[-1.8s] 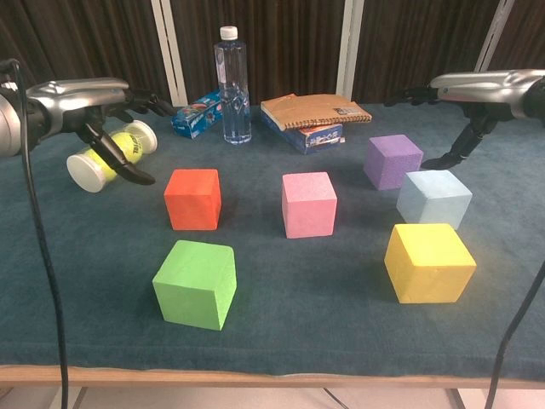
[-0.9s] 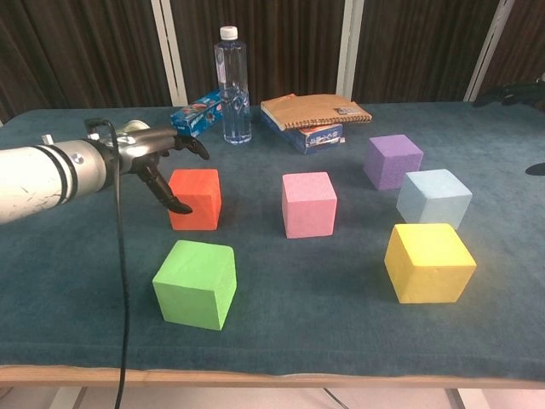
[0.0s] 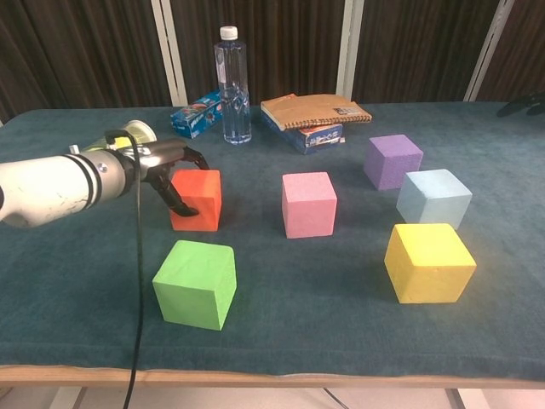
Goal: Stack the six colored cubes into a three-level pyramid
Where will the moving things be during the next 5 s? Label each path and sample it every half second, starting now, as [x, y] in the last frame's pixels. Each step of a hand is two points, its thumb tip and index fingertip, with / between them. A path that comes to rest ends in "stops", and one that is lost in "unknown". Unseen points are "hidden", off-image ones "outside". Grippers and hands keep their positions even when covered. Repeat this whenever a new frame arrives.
orange cube: [194, 199] [215, 198] [233, 200] [240, 204] stops
left robot hand: [198, 212]/[209, 172] [221, 207]/[222, 168] [239, 213]/[242, 171] [245, 218]/[251, 175] [242, 221]/[249, 176] [233, 226]/[248, 176] [238, 228]/[251, 169] [252, 217]/[255, 161] [262, 212]/[259, 157] [264, 212]/[260, 157] [267, 214]/[263, 157]
right robot hand: [543, 183]/[497, 115] [543, 187]/[496, 118] [543, 189]/[499, 121] [543, 192]/[499, 124] [543, 193]/[499, 125] [543, 193]/[499, 124] [543, 191]/[500, 123] [543, 186]/[507, 118] [543, 183]/[511, 115] stops

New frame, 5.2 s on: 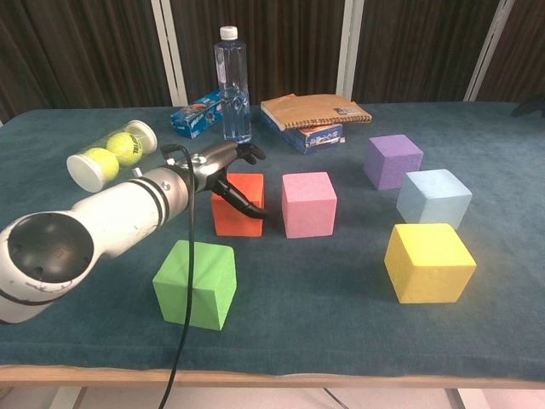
pink cube: [308, 204] [308, 204] [308, 204] [308, 204] [308, 204] [308, 204] [307, 201] [304, 196] [292, 202] [290, 203] [286, 204]
left robot hand: [269, 215]/[265, 158] [272, 211]/[268, 155] [226, 206]/[234, 135] [94, 178]/[128, 73] outside outside outside outside outside outside outside
right robot hand: [543, 182]/[512, 114] [543, 181]/[514, 112] [523, 178]/[486, 112] [468, 174]/[421, 112] [366, 195]/[335, 142] [325, 210]/[304, 161] [315, 210]/[303, 172] [309, 204]/[304, 167] [296, 210]/[291, 173] [294, 210]/[289, 174] [289, 212]/[285, 174]

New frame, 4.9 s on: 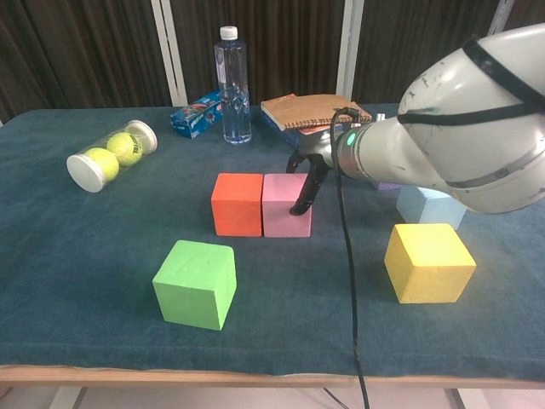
light blue cube: [433, 200] [433, 200] [433, 200] [433, 200] [433, 200] [433, 200] [433, 200] [433, 201] [410, 185] [389, 188] [408, 191]
purple cube: [393, 161] [393, 161] [393, 161] [393, 161] [393, 161] [393, 161] [393, 161] [393, 161] [383, 156] [373, 156] [386, 159]
right robot hand: [290, 212]/[286, 175] [284, 212]/[281, 174] [284, 214]/[281, 174] [318, 199]/[305, 152] [381, 193]/[356, 141] [447, 203]/[412, 152] [452, 216]/[420, 172] [445, 212]/[422, 174] [418, 197]/[405, 157] [395, 200]/[385, 159] [416, 204]/[404, 162]

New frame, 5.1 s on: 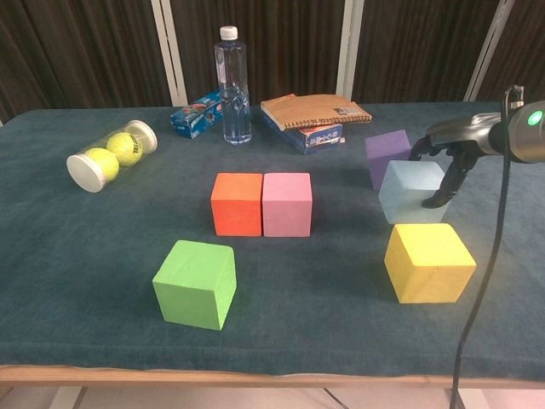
light blue cube: [414, 192] [419, 194] [392, 202] [370, 201] [357, 198] [346, 200] [340, 201] [339, 202] [336, 204] [331, 204] [328, 205]
right robot hand: [422, 204]/[410, 163] [428, 207]/[414, 164] [401, 214]/[387, 171] [375, 212]/[365, 171] [361, 209]/[353, 169] [349, 210]/[341, 171] [342, 212]/[335, 173] [340, 212]/[335, 173] [336, 215]/[332, 175] [331, 216]/[327, 176] [327, 216]/[324, 175]

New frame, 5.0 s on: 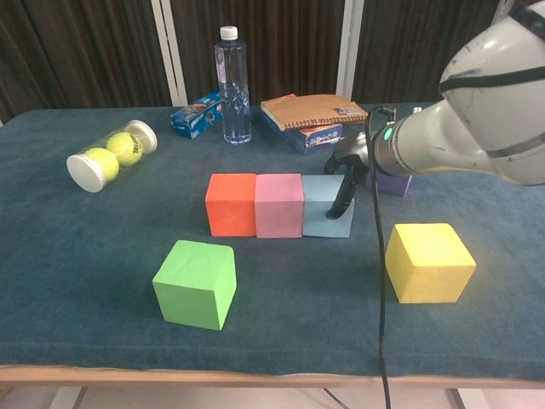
yellow cube: [427, 262] [427, 262] [427, 262] [427, 262] [427, 262] [422, 258] [414, 251] [421, 257] stops
right robot hand: [327, 216]/[324, 175] [325, 216]/[317, 173] [330, 215]/[318, 170] [371, 190]/[347, 140] [401, 202]/[374, 176] [386, 213]/[360, 197] [370, 211]/[347, 195] [380, 216]/[352, 188] [390, 215]/[359, 198] [389, 216]/[355, 205] [380, 220]/[346, 211]

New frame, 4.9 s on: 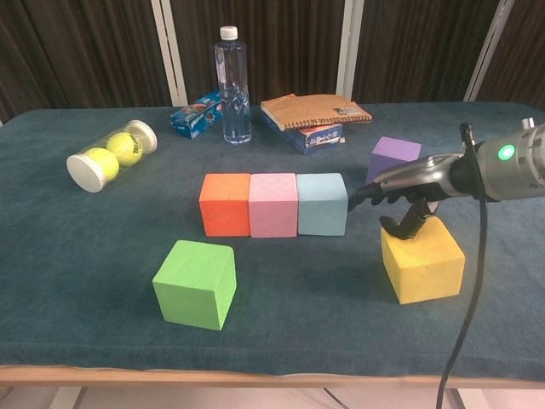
green cube: [197, 284] [197, 284] [197, 284] [197, 284] [197, 284] [197, 284] [197, 284] [195, 284] [188, 262] [204, 188] [239, 151]
left robot hand: outside outside outside outside [16, 352]/[117, 218] [128, 330]/[192, 212] [171, 318]/[218, 228] [195, 307]/[223, 241] [186, 277]/[203, 222] [203, 198]/[212, 148] [246, 153]/[245, 115]
right robot hand: [381, 219]/[347, 210] [378, 222]/[345, 211] [399, 226]/[360, 197] [482, 188]/[431, 135] outside outside outside outside outside outside outside

